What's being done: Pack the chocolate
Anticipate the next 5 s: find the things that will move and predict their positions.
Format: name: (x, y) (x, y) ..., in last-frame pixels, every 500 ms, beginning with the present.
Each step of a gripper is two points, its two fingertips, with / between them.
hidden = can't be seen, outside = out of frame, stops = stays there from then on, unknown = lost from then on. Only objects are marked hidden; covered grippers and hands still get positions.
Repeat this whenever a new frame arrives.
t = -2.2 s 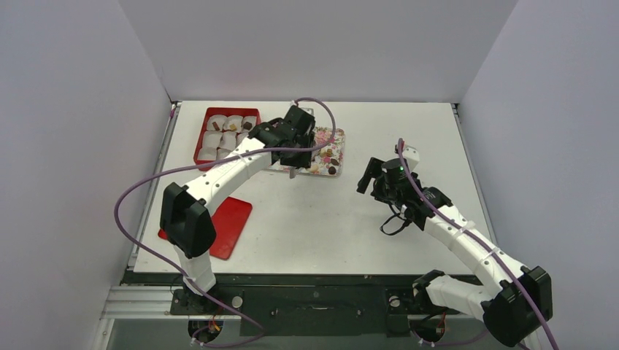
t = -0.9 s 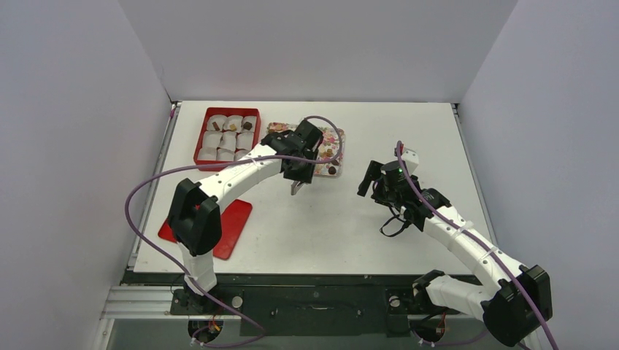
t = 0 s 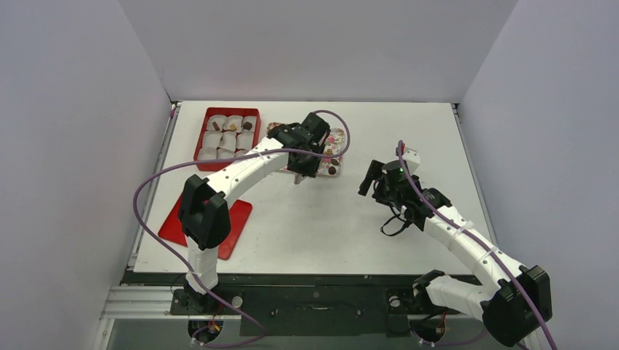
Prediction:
metal tongs: (303, 169) (305, 171) (305, 168) (306, 169) (308, 171) (308, 168) (308, 165) (303, 161) (292, 152) (266, 145) (230, 138)
robot's left gripper: (302, 173)/(310, 175) (303, 174)/(310, 177) (304, 173)/(310, 175) (304, 172)/(313, 175) (305, 172)/(311, 174) (305, 170)/(310, 172) (306, 168)/(311, 170) (303, 162)/(308, 163) (297, 156)/(302, 157) (267, 140)/(272, 141) (220, 137)/(225, 137)

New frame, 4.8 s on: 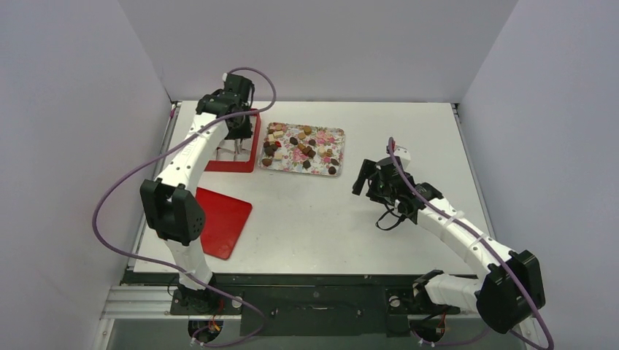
metal tongs: (238, 141) (218, 134) (217, 134) (217, 134) (217, 133) (227, 131) (256, 139) (274, 157) (284, 166) (291, 173) (293, 175)
robot's left gripper: (237, 138)/(242, 137) (213, 141)/(218, 140) (211, 145)/(216, 144) (210, 145)/(220, 143) (211, 139)/(221, 137) (221, 131)/(231, 129) (257, 136)/(267, 136) (275, 161)/(284, 161) (288, 172)/(297, 174) (291, 176)/(300, 178) (291, 178)/(300, 179)
robot's right gripper: (356, 186)/(379, 195) (351, 187)/(374, 195) (350, 188)/(373, 195) (349, 185)/(373, 193) (351, 180)/(374, 188) (355, 173)/(378, 181) (360, 173)/(384, 182) stops

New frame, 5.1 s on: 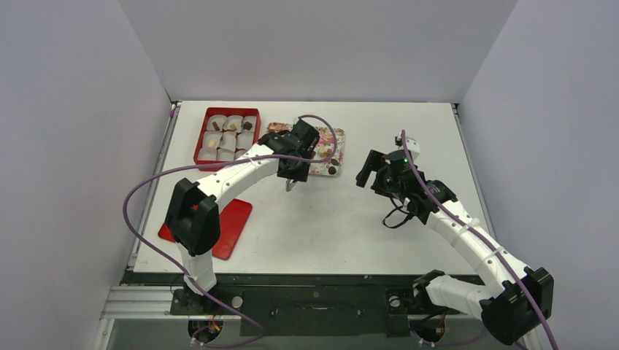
metal tongs: (293, 175) (294, 176) (294, 177) (291, 173) (287, 169) (286, 165) (285, 161) (285, 160) (285, 158) (286, 160) (287, 165)
robot's left gripper: (291, 177)/(300, 179) (292, 178)/(300, 179) (292, 178)/(299, 180) (289, 177)/(296, 178) (286, 172)/(292, 174) (283, 167)/(291, 168) (283, 165)/(292, 167) (284, 166)/(291, 167) (285, 165)/(290, 166) (284, 161)/(291, 162) (284, 167)/(292, 169)

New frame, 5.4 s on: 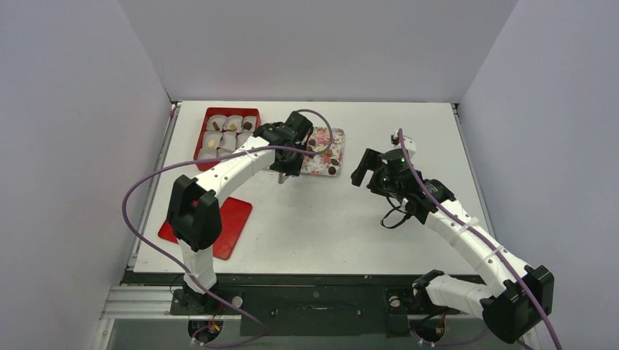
metal tongs: (287, 168) (287, 167) (288, 166) (287, 162) (285, 157) (289, 152) (290, 151) (290, 152) (288, 159) stops
robot's left gripper: (283, 172)/(292, 174) (284, 171)/(291, 173) (285, 170)/(291, 172) (286, 164)/(291, 166) (283, 160)/(292, 162) (286, 155)/(295, 157) (287, 155)/(295, 157) (287, 155)/(294, 157) (285, 160)/(293, 162) stops

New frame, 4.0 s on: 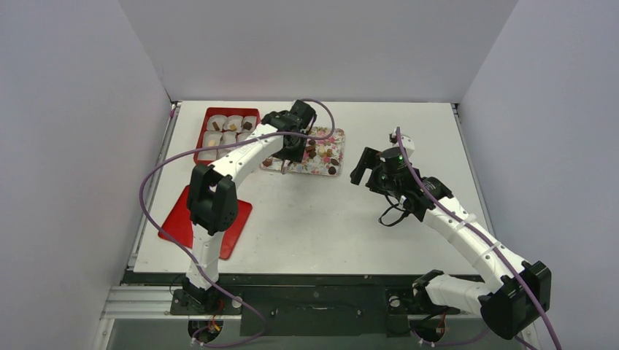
metal tongs: (288, 159) (287, 158) (286, 156) (285, 154) (285, 155) (284, 156) (284, 157) (284, 158) (282, 155) (280, 152) (276, 152)
robot's left gripper: (285, 160)/(293, 162) (285, 161)/(292, 163) (284, 159)/(290, 161) (281, 156)/(290, 158) (280, 157)/(289, 160) (281, 159)/(290, 161) (281, 160)/(290, 162) (281, 163)/(288, 165) (282, 165)/(288, 166) (275, 156)/(283, 158) (270, 154)/(279, 156)

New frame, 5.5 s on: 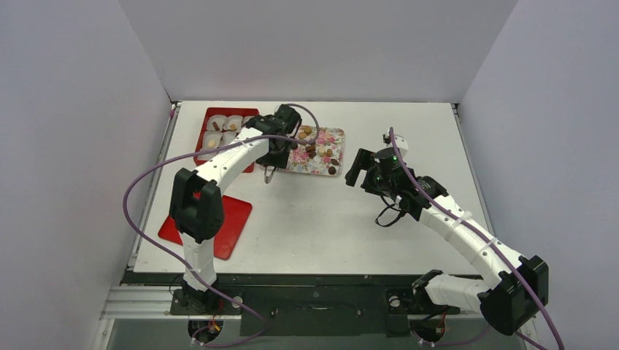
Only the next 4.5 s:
metal tongs: (274, 166) (275, 164) (277, 162) (276, 159) (268, 148) (233, 137) (228, 137) (229, 135) (241, 139) (259, 145)
robot's left gripper: (266, 166)/(276, 168) (271, 167)/(280, 169) (271, 166)/(279, 168) (272, 163)/(278, 165) (267, 150)/(272, 151) (226, 137)/(232, 136) (225, 146)/(230, 145) (224, 142)/(233, 141) (228, 135)/(237, 134) (258, 146)/(268, 146)
robot's right gripper: (347, 176)/(371, 184) (347, 176)/(370, 184) (347, 176)/(370, 184) (347, 176)/(370, 184) (347, 176)/(370, 184) (342, 178)/(366, 185) (337, 181)/(360, 187) (336, 181)/(359, 187) (336, 180)/(359, 186) (340, 176)/(364, 182)

